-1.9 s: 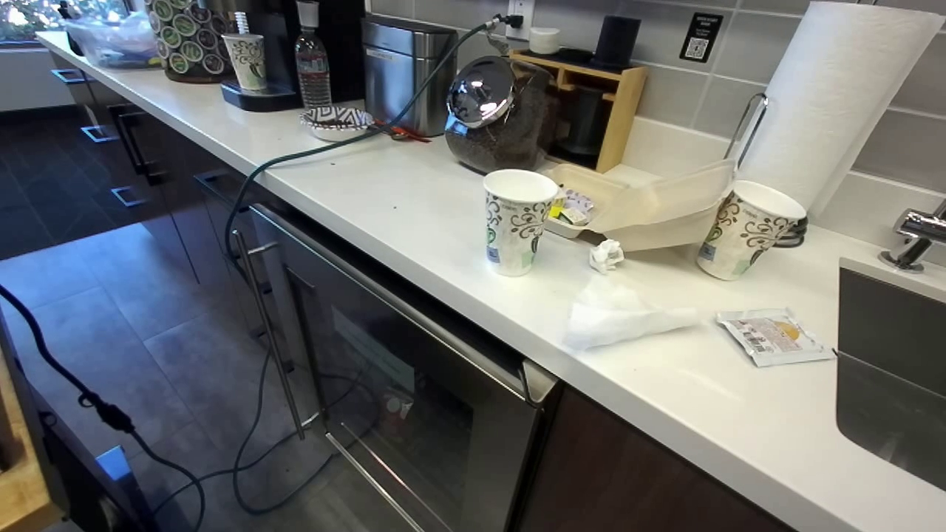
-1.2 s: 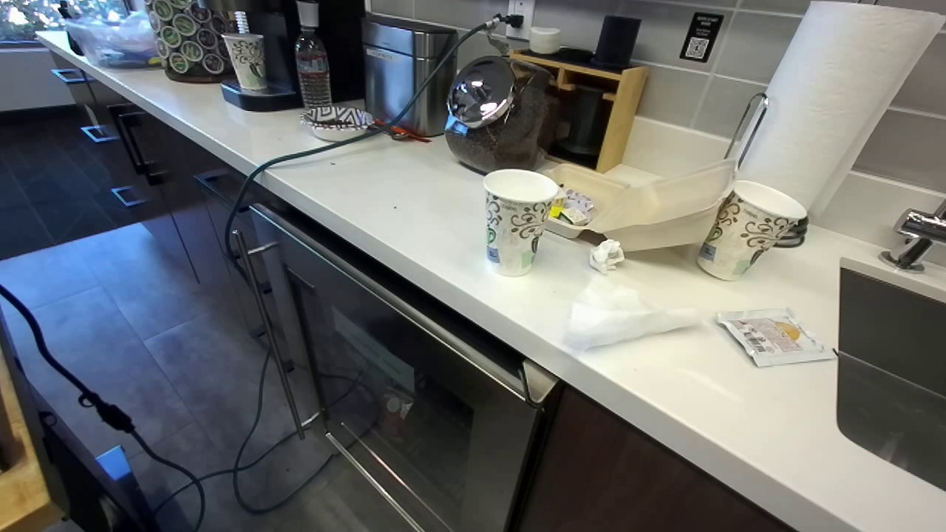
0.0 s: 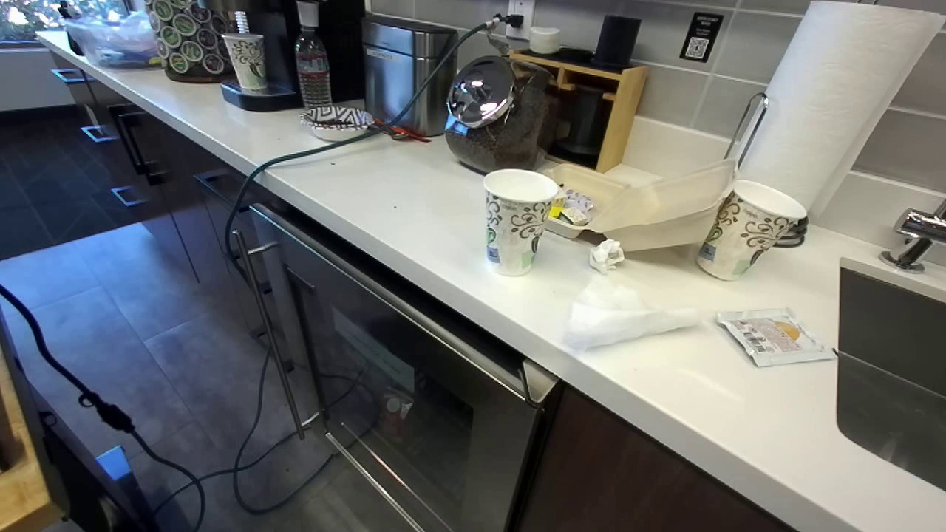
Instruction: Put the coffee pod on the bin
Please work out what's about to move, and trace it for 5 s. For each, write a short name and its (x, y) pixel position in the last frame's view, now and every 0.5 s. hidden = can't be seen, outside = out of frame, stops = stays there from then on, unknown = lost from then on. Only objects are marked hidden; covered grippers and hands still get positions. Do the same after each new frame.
white coffee pod: (307, 13) (308, 13) (309, 1) (318, 5) (326, 8) hidden hidden hidden (387, 4) stops

